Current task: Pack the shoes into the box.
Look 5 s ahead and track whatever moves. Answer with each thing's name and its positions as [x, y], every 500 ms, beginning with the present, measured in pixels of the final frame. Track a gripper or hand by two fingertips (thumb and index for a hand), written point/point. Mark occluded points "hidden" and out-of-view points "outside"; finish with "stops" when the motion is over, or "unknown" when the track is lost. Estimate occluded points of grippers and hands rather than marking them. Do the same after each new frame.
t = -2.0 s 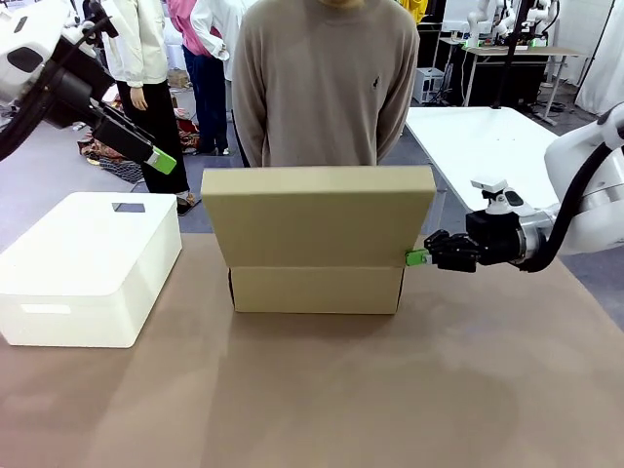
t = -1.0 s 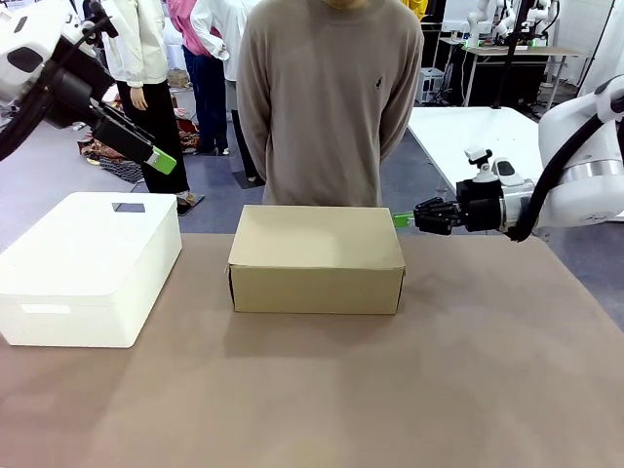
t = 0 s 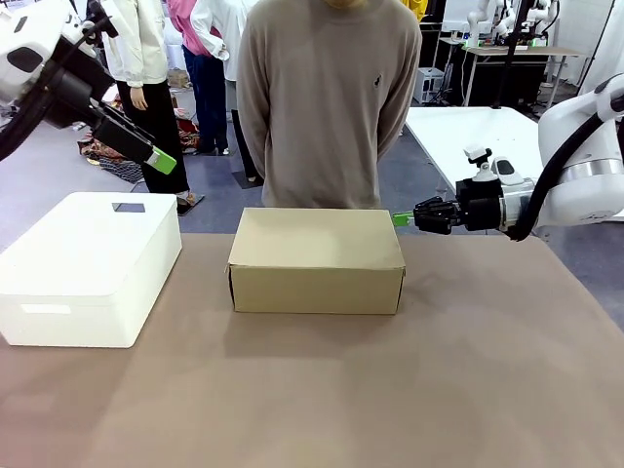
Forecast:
robot's left gripper: [171, 166]/[153, 143] [171, 166]/[153, 143] [171, 166]/[153, 143] [184, 168]/[162, 148] [200, 171]/[176, 155] [233, 180]/[222, 173] [239, 179]/[239, 179] [239, 178]/[239, 178] [272, 187]/[271, 187] [292, 188]/[292, 188] [305, 184]/[305, 184]
robot's right gripper: [395, 220]/[395, 220] [400, 212]/[400, 212] [418, 203]/[415, 208] [440, 210]/[433, 225] [456, 205]/[447, 226] [472, 190]/[460, 214] [472, 185]/[462, 211] [472, 185]/[462, 210] [494, 154]/[477, 181] [503, 149]/[485, 179] [502, 150]/[485, 180]

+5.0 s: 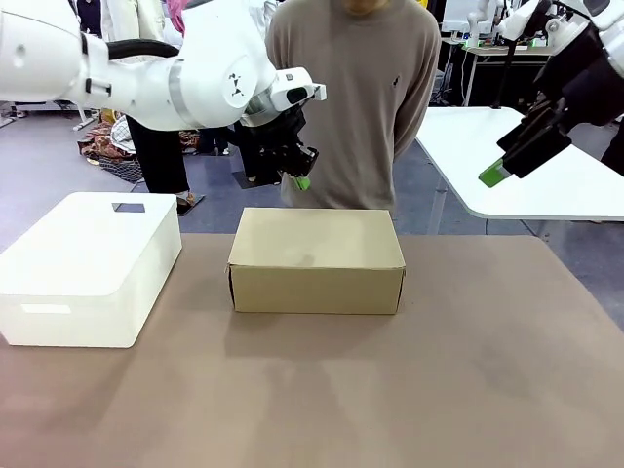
robot's left gripper: [305, 184]/[305, 184] [310, 198]/[309, 198] [315, 209]/[315, 208] [314, 211]/[313, 211] [307, 194]/[307, 194] [304, 193]/[304, 193] [306, 192]/[306, 192] [307, 192]/[306, 192] [301, 200]/[301, 200] [266, 218]/[263, 216] [232, 221]/[210, 209]

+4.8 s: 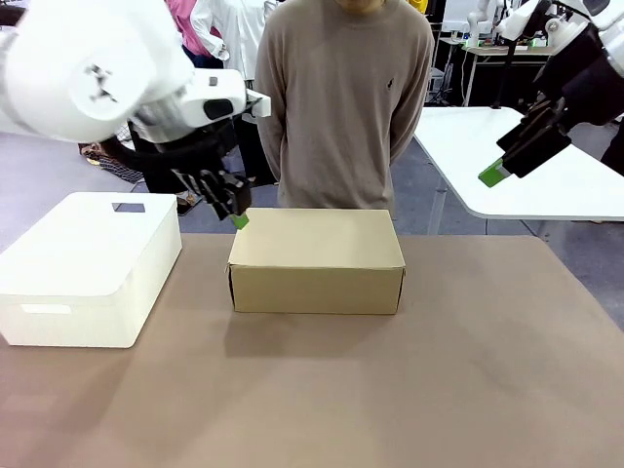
brown cardboard shoe box: [316, 261] [316, 261] [316, 261] [316, 261] [342, 247] [418, 202] [484, 168] [512, 171] stops
hand on the left: outside outside [251, 216]/[241, 226] [241, 228]/[234, 250] [258, 227]/[257, 261] [367, 199]/[375, 231] [491, 180]/[501, 199] [535, 178]/[542, 196] [446, 189]/[443, 202] [409, 187]/[406, 204] [427, 174]/[431, 188]
hand on the right: outside outside [412, 232]/[422, 238] [405, 236]/[412, 254] [416, 214]/[424, 241] [441, 176]/[455, 203] outside outside [430, 139]/[420, 152] outside outside
robot's left gripper: [248, 222]/[233, 215] [225, 216]/[194, 197] [221, 202]/[188, 178] [215, 192]/[183, 168] stops

